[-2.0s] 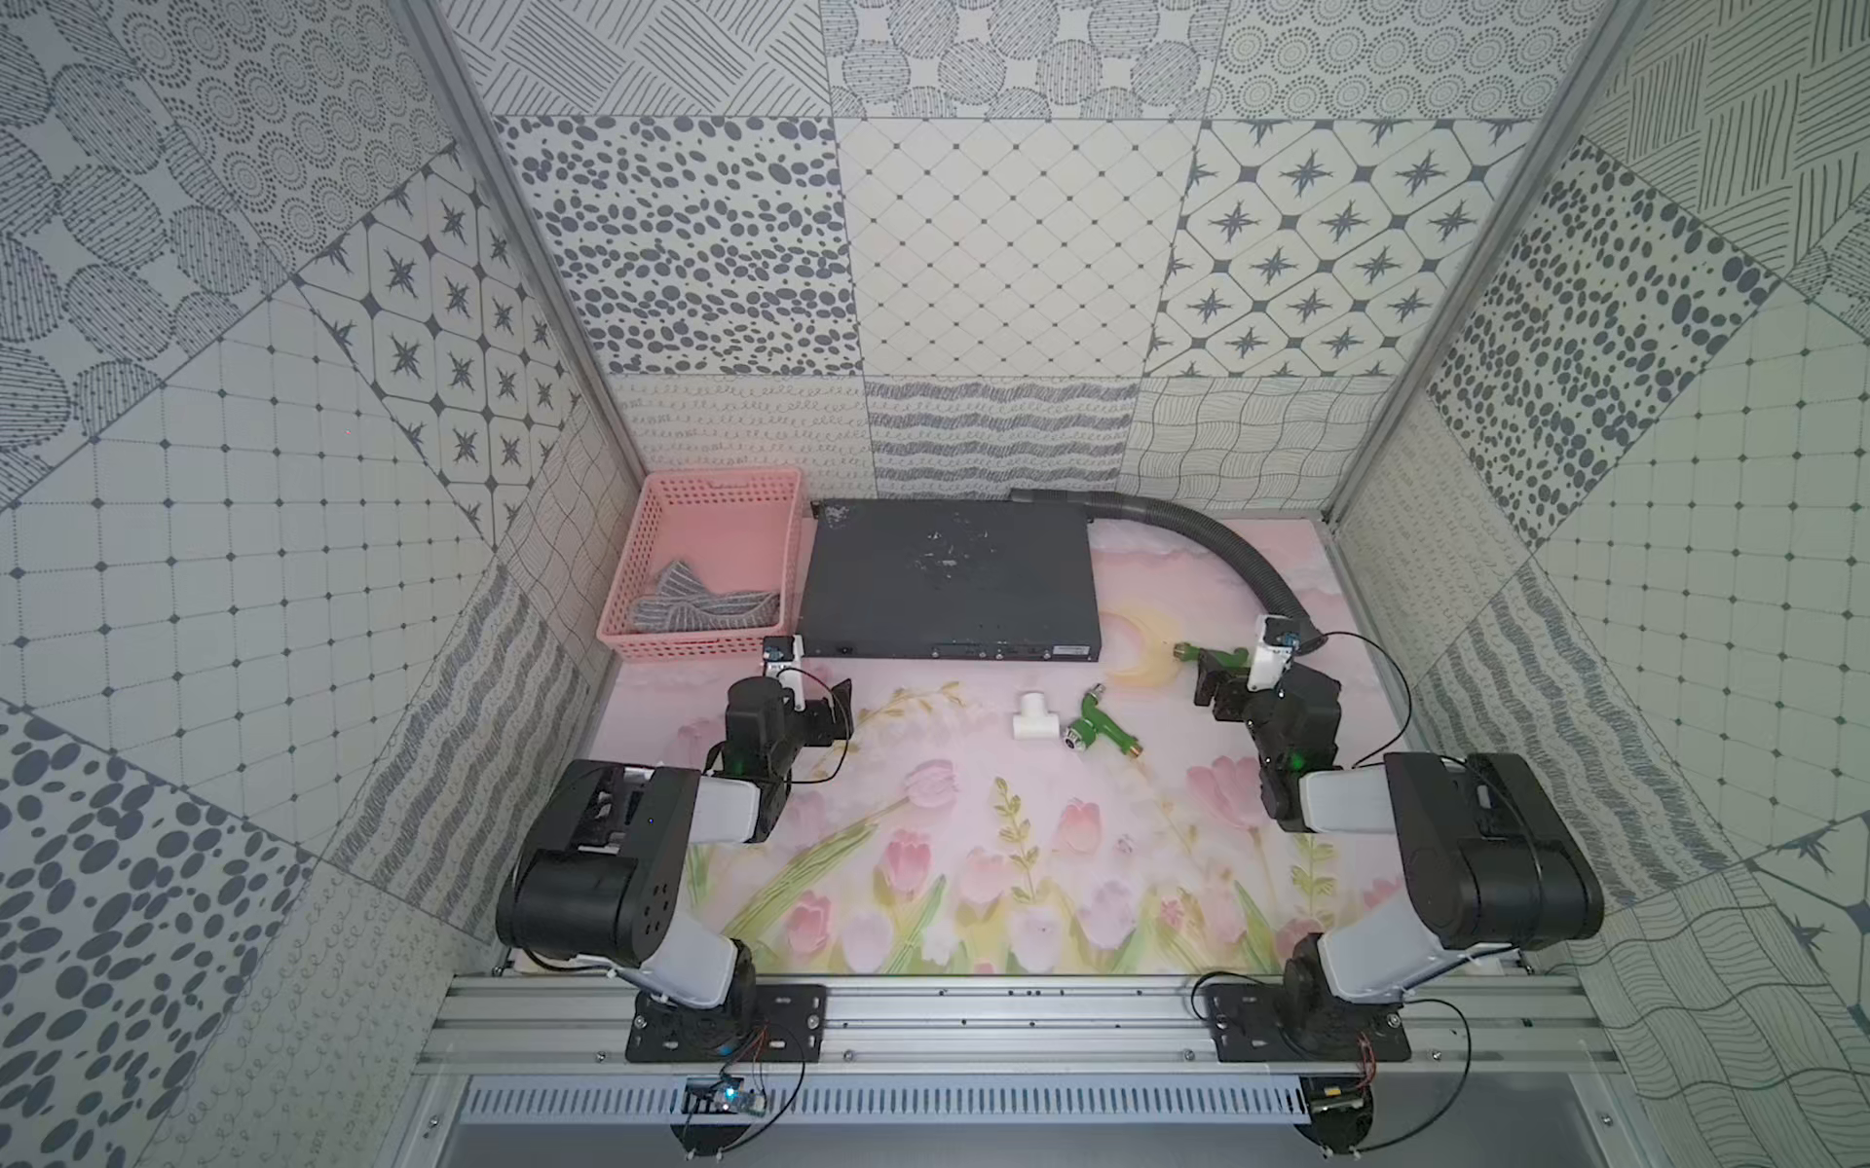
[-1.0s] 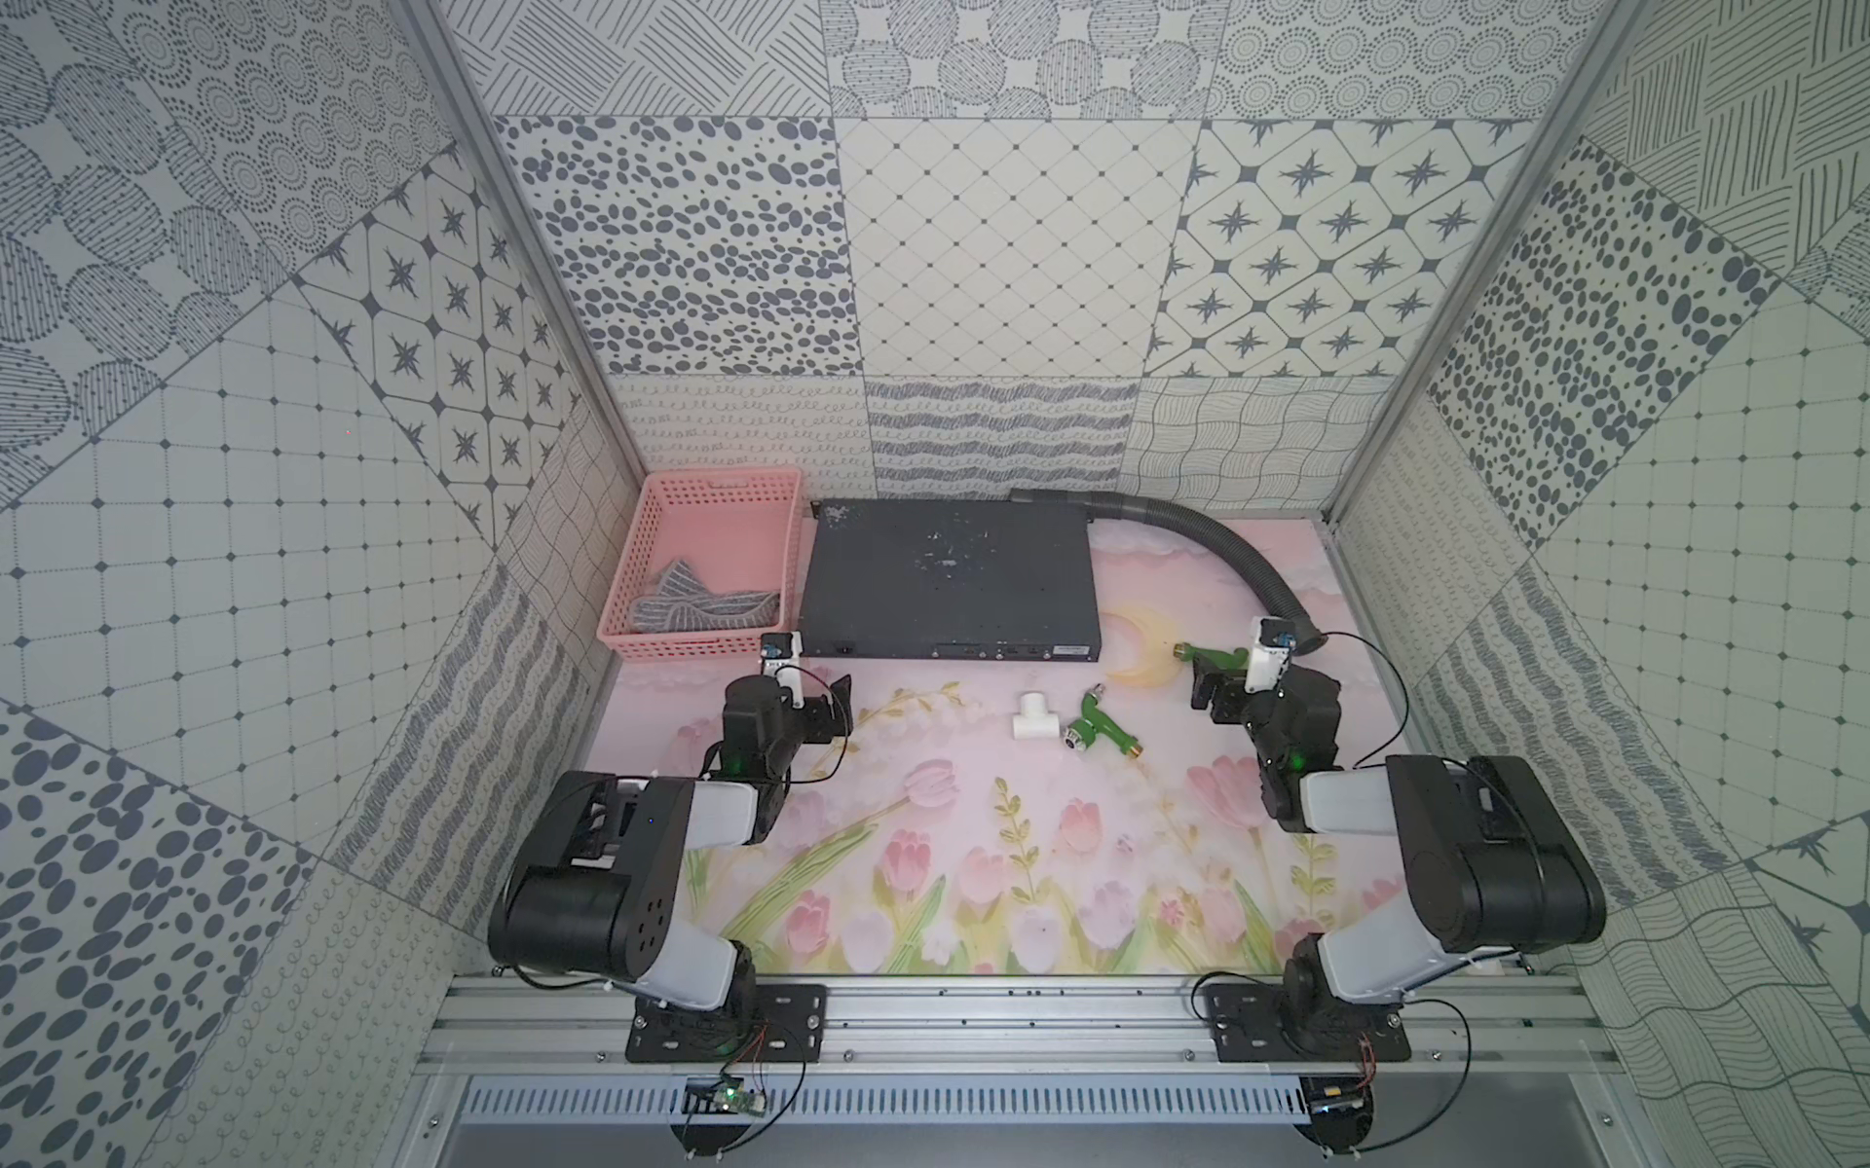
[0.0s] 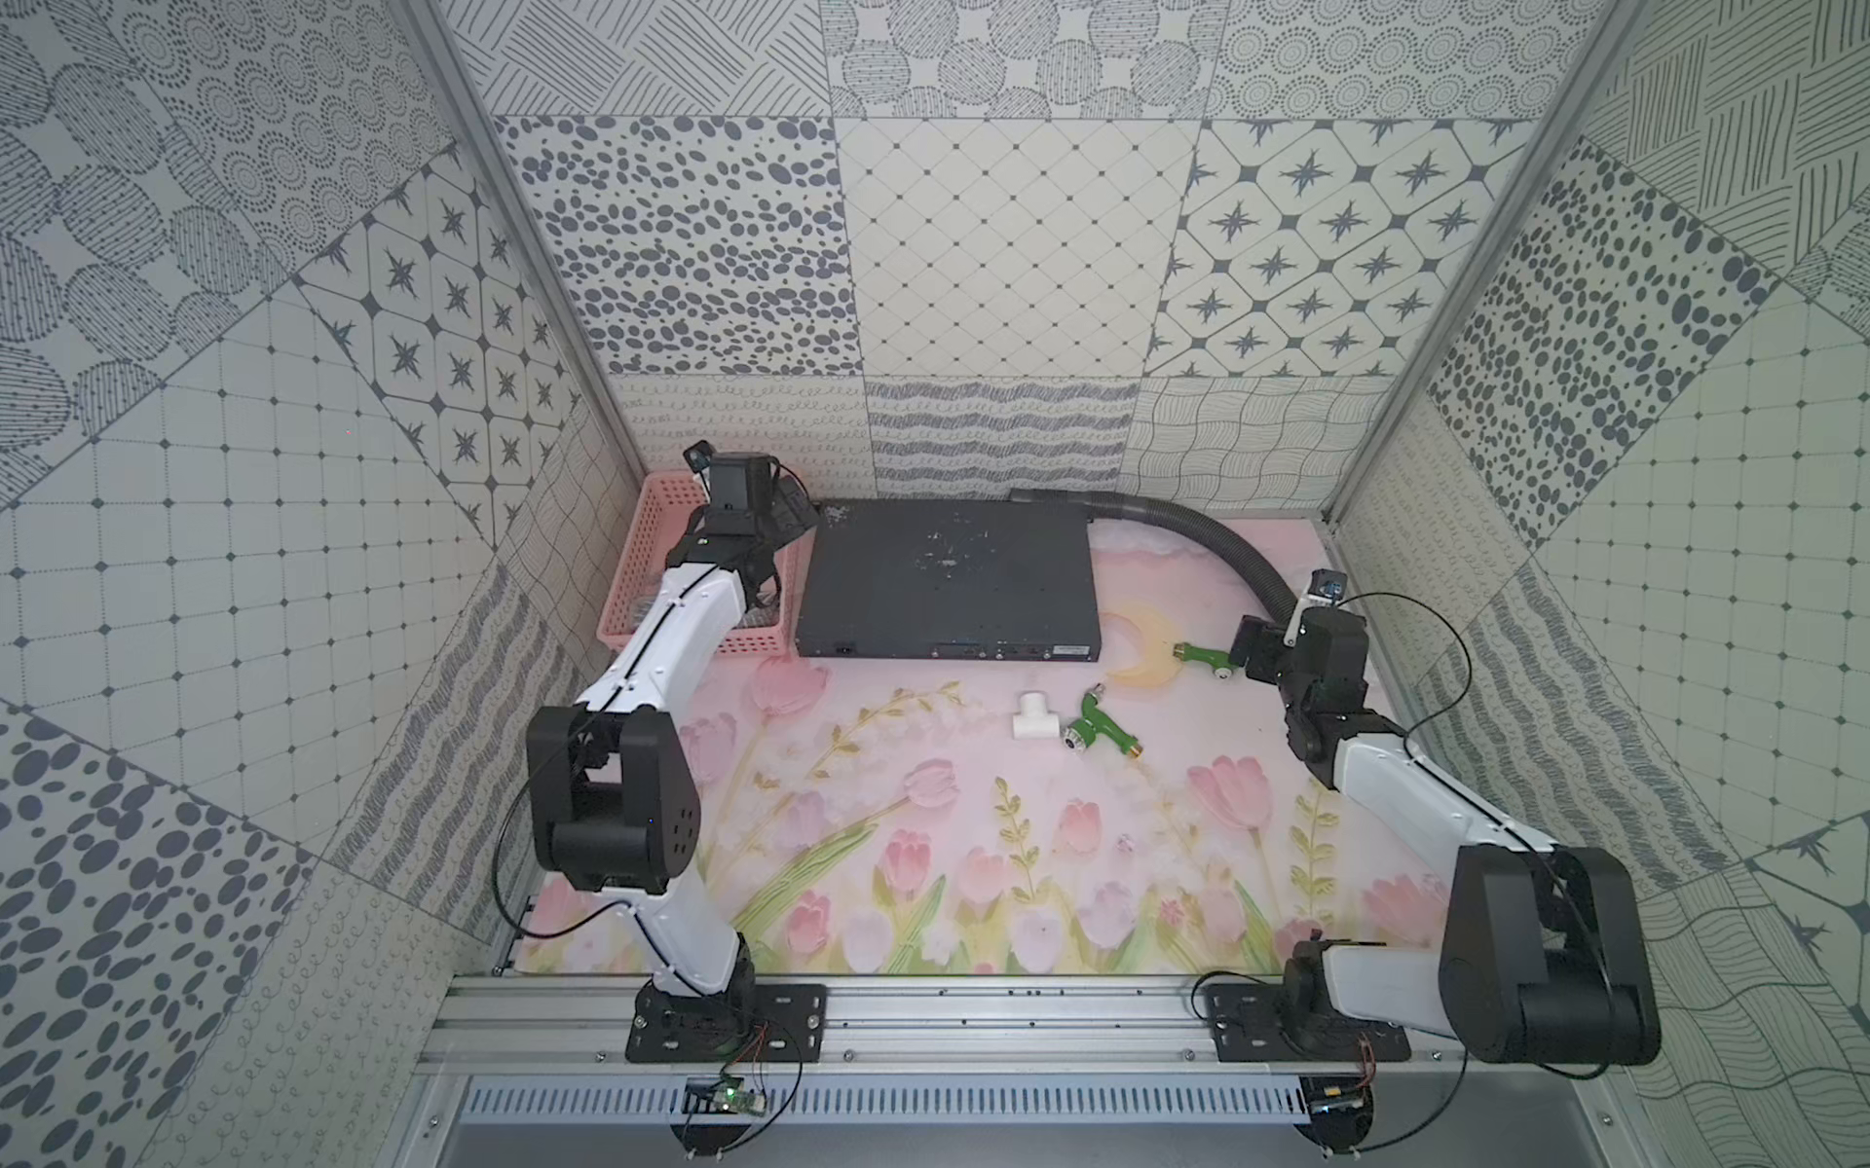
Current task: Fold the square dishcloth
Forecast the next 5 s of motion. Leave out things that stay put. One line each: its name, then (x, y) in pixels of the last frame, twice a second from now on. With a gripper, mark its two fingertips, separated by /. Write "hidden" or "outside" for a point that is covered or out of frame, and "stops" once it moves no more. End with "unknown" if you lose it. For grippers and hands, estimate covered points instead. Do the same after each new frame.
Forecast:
robot's left gripper: (733, 535)/(793, 498) (710, 567)/(746, 518) (712, 610)/(740, 560) (734, 606)/(756, 565) (748, 619)/(768, 578) (733, 567)/(758, 526) (701, 574)/(749, 546) (704, 612)/(755, 604) (730, 636)/(769, 641) (739, 626)/(740, 627) (715, 557)/(716, 558)

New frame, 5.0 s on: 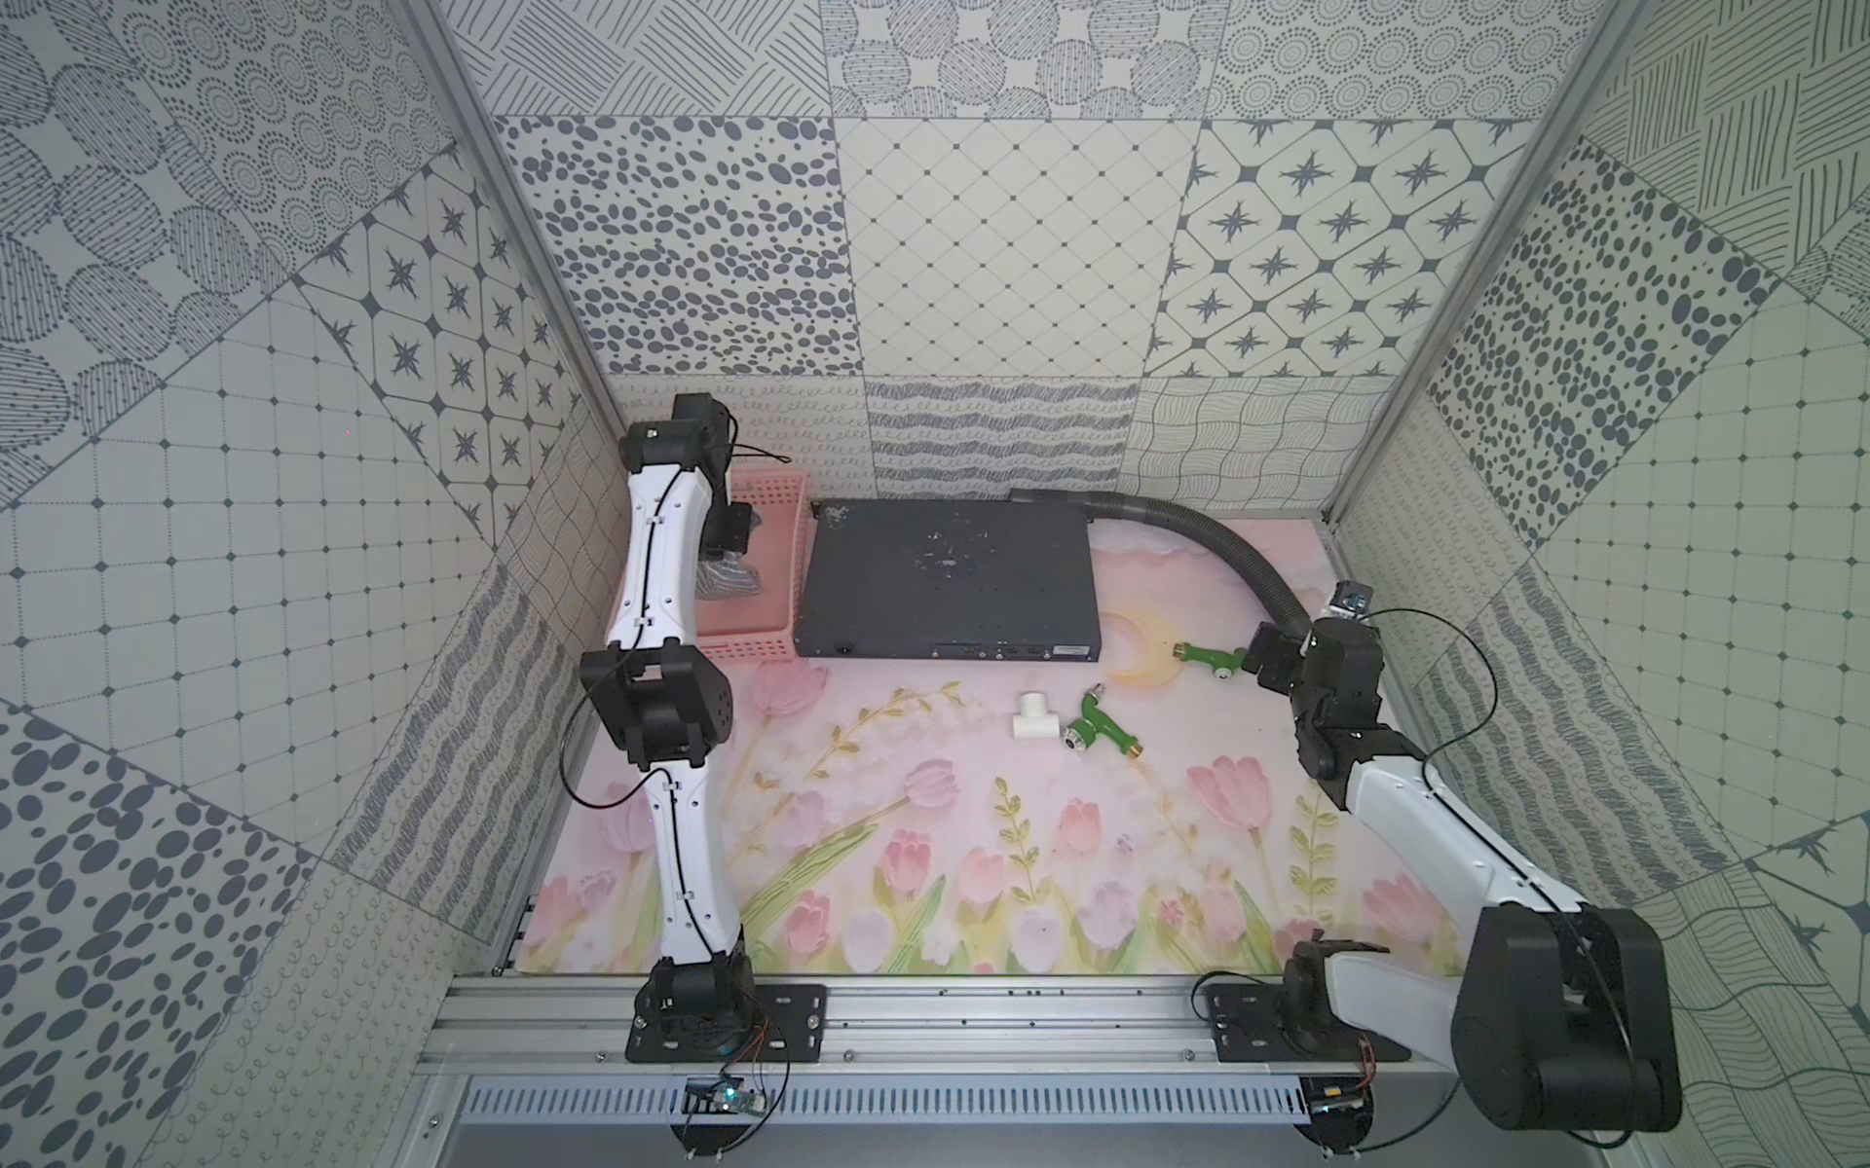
grey striped dishcloth: (719, 578) (748, 572) (838, 660) (917, 718) (935, 784) (918, 807) (907, 815) (904, 818) (909, 811) (930, 781) (977, 782)
robot's left gripper: (715, 557)/(716, 558) (742, 516)/(744, 515) (827, 609)/(829, 609) (912, 671)/(913, 671) (887, 812)/(918, 801) (811, 825)/(876, 784) (766, 824)/(835, 779) (792, 819)/(842, 781) (845, 783)/(845, 782) (882, 723)/(883, 722) (955, 727)/(956, 727)
robot's right gripper: (1264, 627)/(1337, 651) (1258, 624)/(1331, 649) (1201, 654)/(1276, 668) (1110, 690)/(1182, 695) (1012, 734)/(1081, 726) (958, 732)/(1015, 719) (897, 749)/(941, 733) (904, 756)/(929, 746) (928, 741)/(935, 739) (987, 704)/(989, 703) (1051, 726)/(1054, 725)

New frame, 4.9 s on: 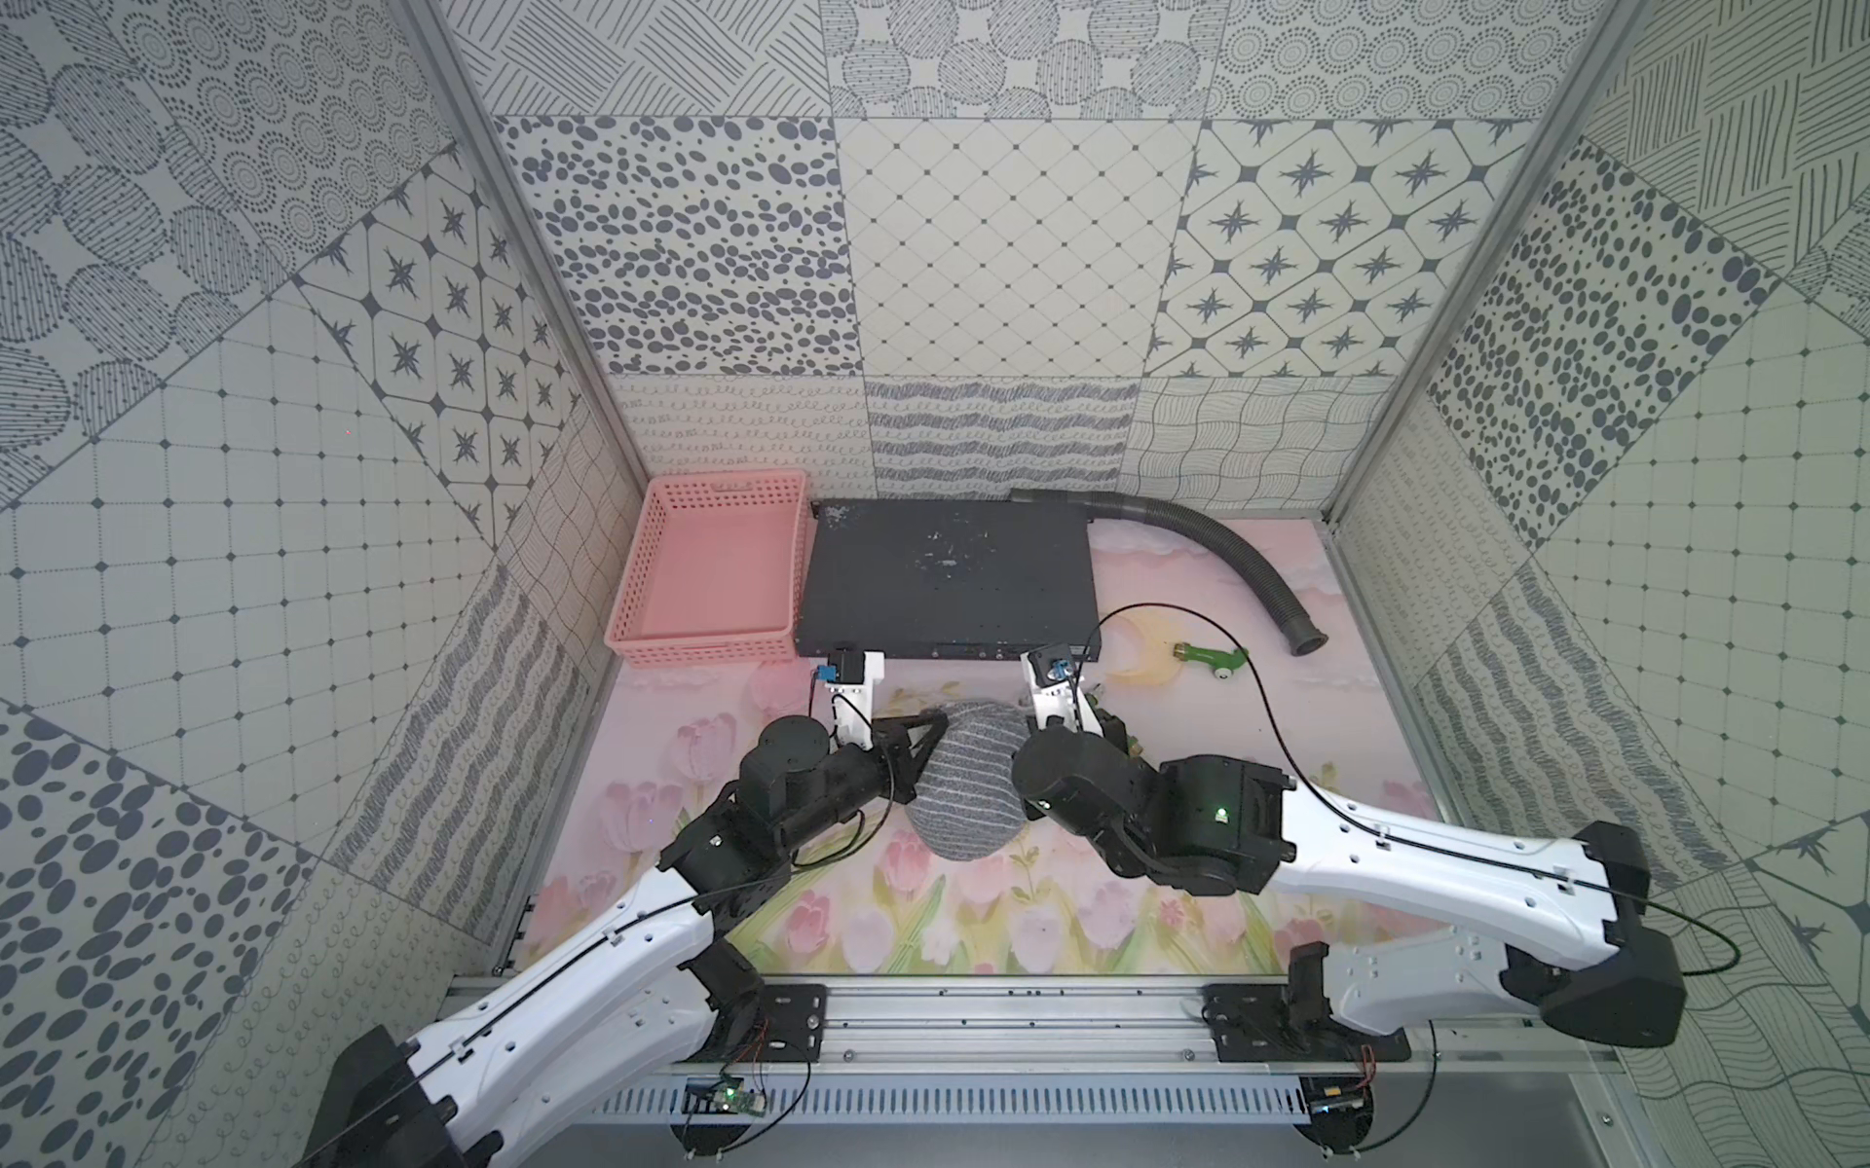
grey striped dishcloth: (970, 777) (1004, 803) (990, 769) (973, 752) (961, 748) (958, 748) (962, 750) (976, 752) (973, 760) (959, 757) (948, 754)
robot's left gripper: (944, 718)/(945, 718) (958, 749)/(959, 749) (915, 724)/(925, 724) (862, 688)/(928, 681) (854, 765)/(914, 747) (873, 828)/(931, 808) (935, 817)/(940, 816) (942, 799)/(948, 796) (903, 859)/(931, 842) (880, 828)/(908, 812) (860, 796)/(896, 773)
robot's right gripper: (1030, 720)/(1033, 719) (1095, 722)/(1100, 722) (972, 656)/(990, 650) (1011, 676)/(1052, 668) (1049, 766)/(1080, 764) (1051, 792)/(1082, 791) (1063, 797)/(1078, 798) (1084, 781)/(1088, 781) (1104, 791)/(1111, 791) (1073, 788)/(1087, 787) (1037, 786)/(1052, 784)

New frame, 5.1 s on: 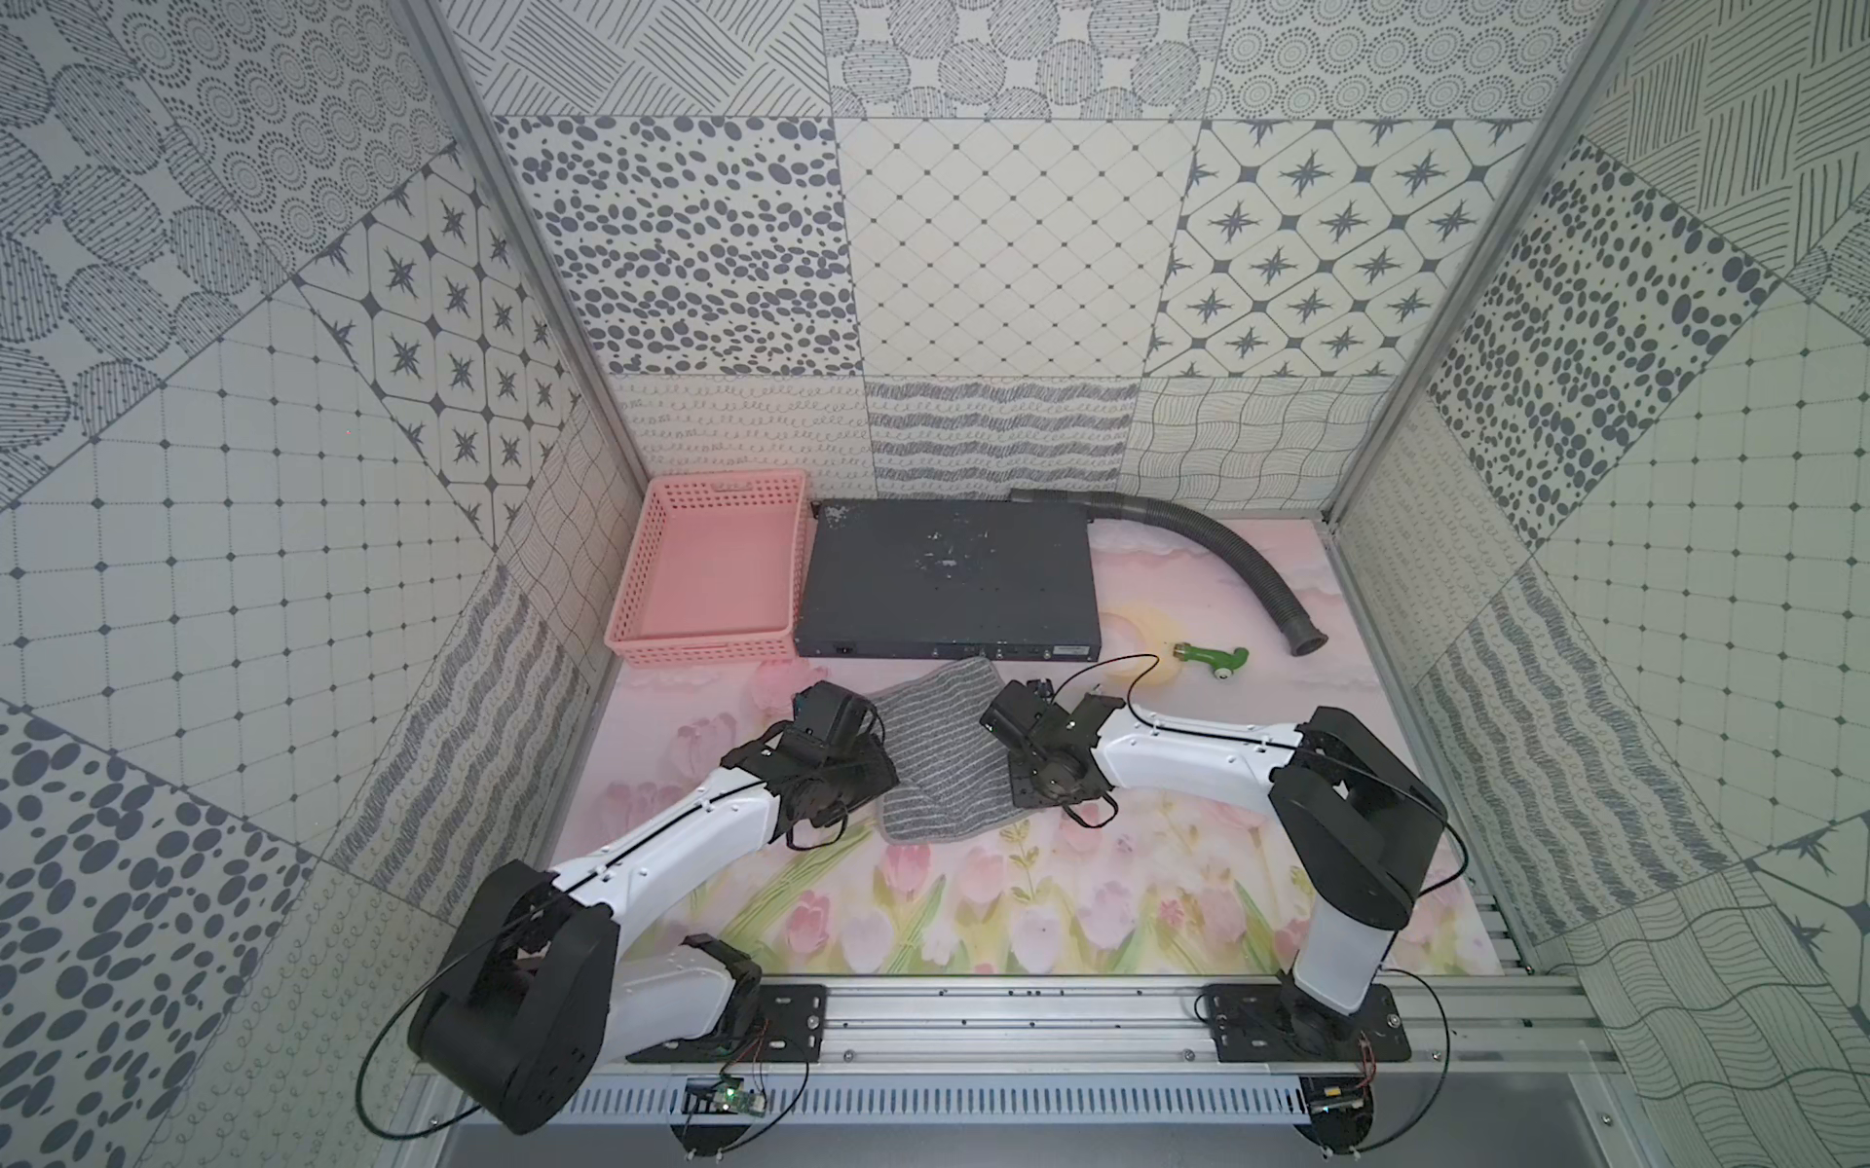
grey striped dishcloth: (947, 753) (947, 763) (952, 784) (955, 789) (968, 791) (972, 793) (939, 794) (923, 797) stops
robot's left gripper: (855, 791)/(892, 768) (870, 795)/(897, 780) (891, 839)/(918, 825) (837, 867)/(864, 850) (861, 819)/(882, 804) (912, 843)/(930, 830) (882, 828)/(898, 812) (847, 807)/(881, 776) (835, 728)/(886, 700) (840, 688)/(888, 676) (833, 697)/(875, 692)
robot's right gripper: (1033, 788)/(1047, 786) (1044, 816)/(1056, 815) (1056, 846)/(1070, 846) (1043, 840)/(1063, 838) (1010, 758)/(1041, 756) (987, 708)/(1028, 706) (978, 691)/(1014, 690) (971, 690)/(1002, 688) (965, 688)/(994, 685) (978, 705)/(1005, 700) (984, 715)/(1011, 709)

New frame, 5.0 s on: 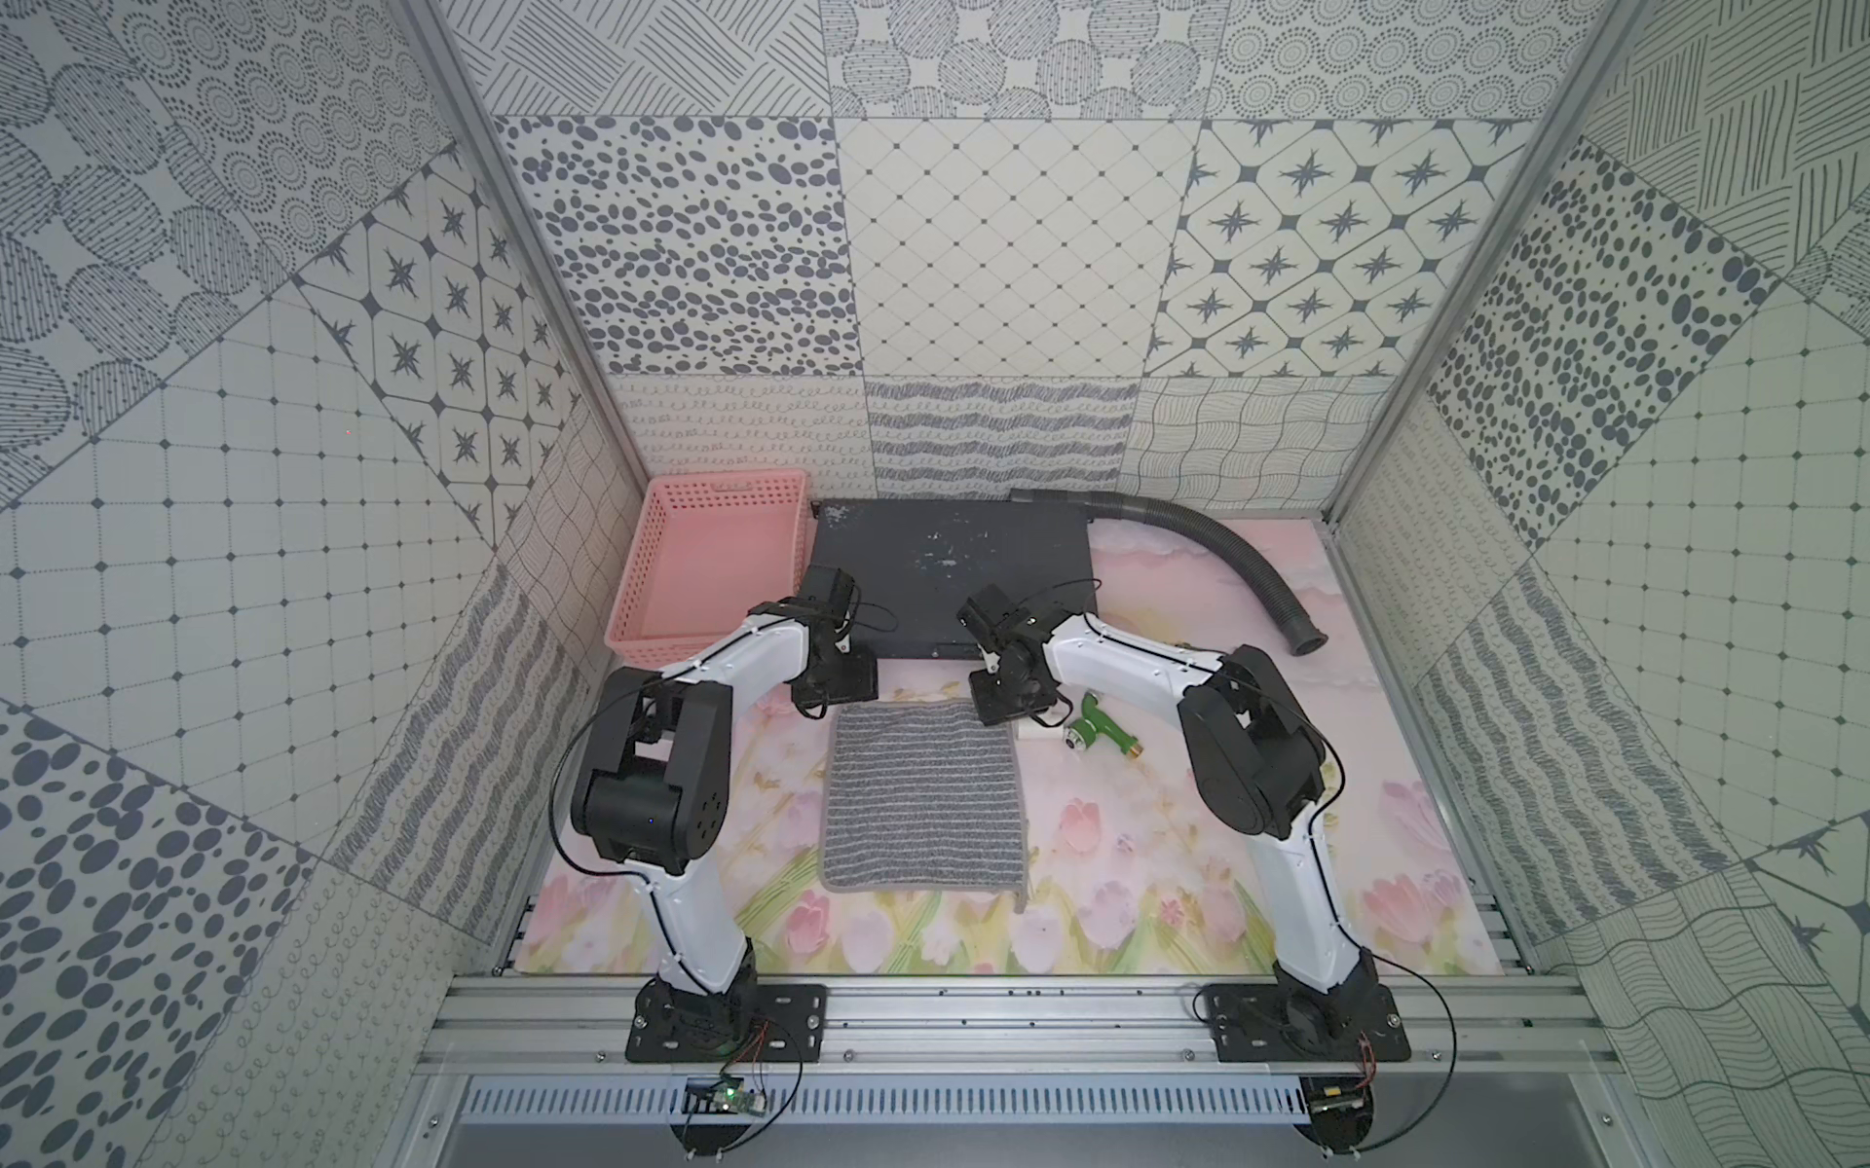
grey striped dishcloth: (923, 797) (924, 797) (926, 794) (934, 778) (932, 756) (929, 759) (920, 777) (923, 790) (923, 807) stops
robot's left gripper: (833, 697)/(875, 692) (837, 710)/(867, 707) (853, 710)/(854, 710) (860, 690)/(861, 690) (858, 665)/(859, 665) (840, 679)/(841, 679) (827, 704)/(828, 704) (828, 724)/(829, 724) (829, 784)/(830, 783) (825, 813)/(826, 812) (817, 829)/(832, 818)
robot's right gripper: (984, 715)/(1011, 709) (990, 715)/(1008, 710) (995, 706)/(997, 706) (997, 679)/(999, 678) (1000, 668)/(1003, 668) (991, 669)/(993, 668) (988, 694)/(990, 693) (996, 714)/(998, 713) (1002, 751)/(1004, 750) (1002, 777)/(1005, 776) (1001, 791)/(1011, 788)

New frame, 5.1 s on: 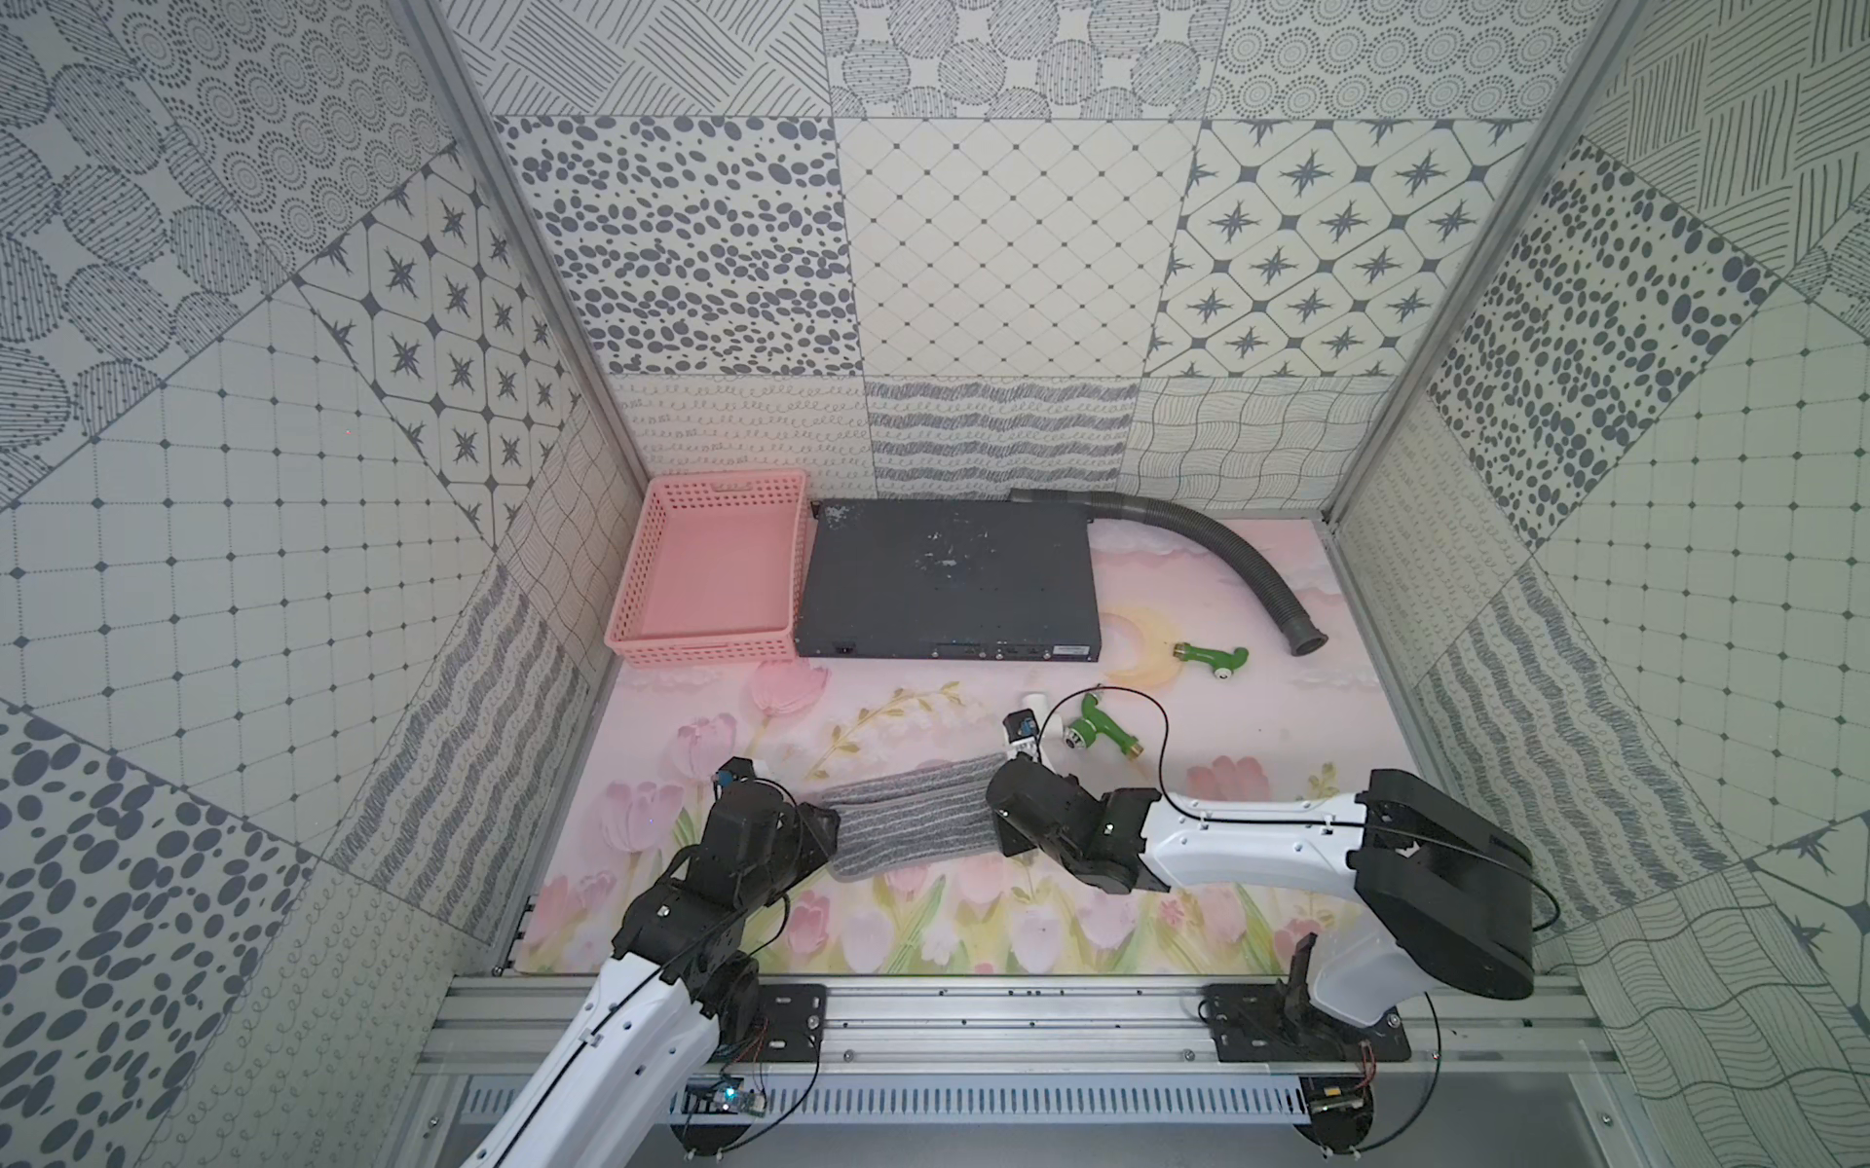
robot's left gripper: (814, 833)/(836, 817) (803, 827)/(833, 801) (797, 839)/(833, 807) (807, 844)/(838, 817) (820, 842)/(846, 820) (821, 836)/(851, 810) (828, 831)/(852, 810) (841, 815)/(845, 812) stops
robot's right gripper: (999, 796)/(1013, 792) (1000, 814)/(1028, 805) (1012, 811)/(1046, 803) (1039, 775)/(1072, 774) (1024, 794)/(1053, 794) (1016, 794)/(1045, 795) (1012, 791)/(1041, 793) (1008, 790)/(1037, 792) (1012, 800)/(1035, 802) (1007, 812)/(1021, 814) (1006, 814)/(1021, 817)

